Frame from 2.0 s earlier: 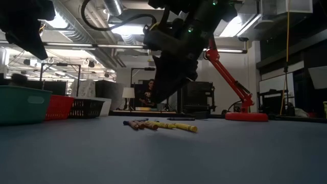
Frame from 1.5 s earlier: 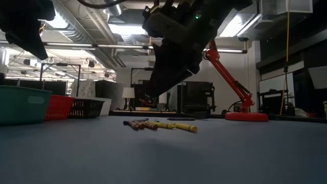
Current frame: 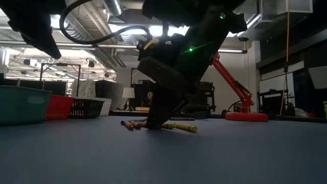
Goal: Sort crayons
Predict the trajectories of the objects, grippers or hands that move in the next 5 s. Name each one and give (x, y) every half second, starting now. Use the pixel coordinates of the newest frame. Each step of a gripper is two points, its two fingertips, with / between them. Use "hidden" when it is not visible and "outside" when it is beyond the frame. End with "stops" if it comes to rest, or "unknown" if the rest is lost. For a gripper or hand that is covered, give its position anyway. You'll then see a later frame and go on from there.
brown crayon: (128, 125) (112, 125) (70, 130) (21, 141) (3, 144) (13, 106) (27, 45) hidden hidden hidden hidden
brown crayon: (135, 125) (129, 126) (110, 127) (88, 130) (82, 131) (86, 130) (91, 129) stops
brown crayon: (147, 125) (145, 125) (141, 125) (139, 125) stops
robot's left gripper: (59, 59)/(58, 57) (59, 72)/(58, 71) (72, 74)/(68, 72) outside outside outside (3, 52)/(2, 51) (18, 62)/(17, 62) (1, 73)/(0, 73) (6, 73)/outside (6, 73)/outside

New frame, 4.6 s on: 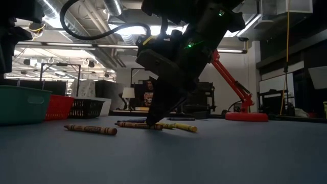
brown crayon: (139, 125) (138, 125) (137, 125) (113, 121) (115, 121) (117, 122) (117, 122) (117, 122) (116, 122) (107, 112) (86, 87)
robot's left gripper: (6, 73)/outside (6, 73)/outside (11, 72)/(5, 72) (14, 70)/(8, 68) (15, 50)/(8, 46) (21, 50)/(16, 46) (23, 49)/(17, 45) (24, 49)/(19, 46) (24, 49)/(19, 46) (24, 49)/(18, 46) (25, 47)/(19, 43)
robot's right gripper: (151, 127)/(151, 127) (149, 129)/(152, 129) (150, 128)/(152, 128) (123, 108)/(123, 108) (102, 78)/(102, 78) (110, 88)/(113, 89) (106, 114)/(110, 113) (111, 125)/(114, 124) (113, 125)/(113, 125) (104, 121)/(104, 121) (75, 86)/(75, 86)

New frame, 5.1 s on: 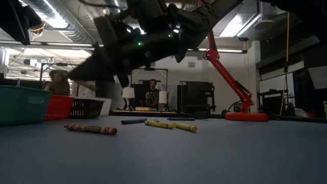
brown crayon: (82, 82) (72, 59) (67, 41) (73, 64) (68, 62) (62, 51) (60, 46) (61, 47) (25, 54) (18, 66) hidden
robot's left gripper: (26, 45)/(20, 41) (36, 36)/(30, 30) (45, 8)/outside (61, 13)/(55, 6) (56, 33)/(51, 28) (48, 40)/(43, 33) (45, 42)/(41, 37) (43, 40)/(42, 40) (20, 55)/(20, 55) outside (2, 61)/(1, 59)
robot's right gripper: (71, 78)/(72, 78) (67, 53)/(68, 54) (63, 28)/(63, 29) (69, 61)/(70, 61) (65, 64)/(66, 65) (55, 44)/(56, 45) (54, 41)/(55, 42) (54, 41)/(55, 43) (75, 67)/(80, 74) (119, 102)/(122, 106) (147, 118)/(148, 118)

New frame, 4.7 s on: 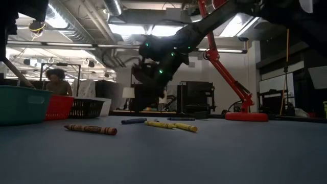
blue crayon: (181, 119) (181, 119) (181, 119) (180, 119) (179, 119) (175, 115) (171, 111) (168, 106) (127, 79) (91, 54) (82, 42)
robot's left gripper: outside (3, 61)/(2, 59) (4, 61)/(3, 59) (5, 61)/(3, 59) (13, 61)/(13, 59) (14, 61)/(13, 59) (50, 52)/(49, 50) (62, 43)/(60, 40) (67, 36)/(67, 31) (71, 29)/(71, 23) (76, 32)/(76, 27)
robot's right gripper: (133, 110)/(136, 112) (149, 117)/(150, 118) (171, 113)/(170, 113) (181, 115)/(179, 113) (185, 117)/(183, 116) (187, 123)/(186, 122) (186, 123)/(186, 123) (174, 107)/(174, 107) (140, 87)/(140, 87) (100, 62)/(100, 62) (86, 46)/(86, 46)

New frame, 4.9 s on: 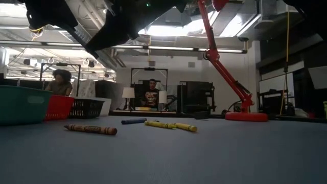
robot's left gripper: (75, 31)/(75, 26) (72, 34)/(72, 29) (71, 35)/(71, 30) (71, 33)/(71, 33) (59, 34)/(59, 33) outside outside outside (82, 33)/(83, 28) (124, 73)/(128, 71) (131, 112)/(135, 112)
robot's right gripper: (88, 49)/(88, 49) (86, 45)/(86, 46) (85, 45)/(86, 46) (86, 45)/(86, 46) (88, 47)/(90, 51) (126, 77)/(125, 80) (127, 77)/(126, 80) (146, 86)/(143, 89) (176, 67)/(171, 74) (218, 60)/(212, 66) (238, 78)/(233, 83)

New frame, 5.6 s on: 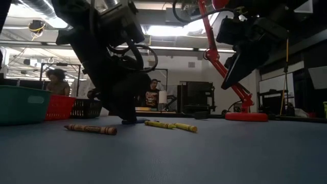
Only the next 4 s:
blue crayon: (134, 122) (135, 122) (130, 103) (111, 52) hidden hidden hidden hidden hidden
blue crayon: (156, 121) (158, 122) (182, 123) (195, 123) (186, 123) (179, 123) stops
robot's left gripper: (128, 124)/(133, 125) (128, 127)/(130, 128) (128, 116)/(128, 116) (88, 49)/(88, 48) outside outside stops

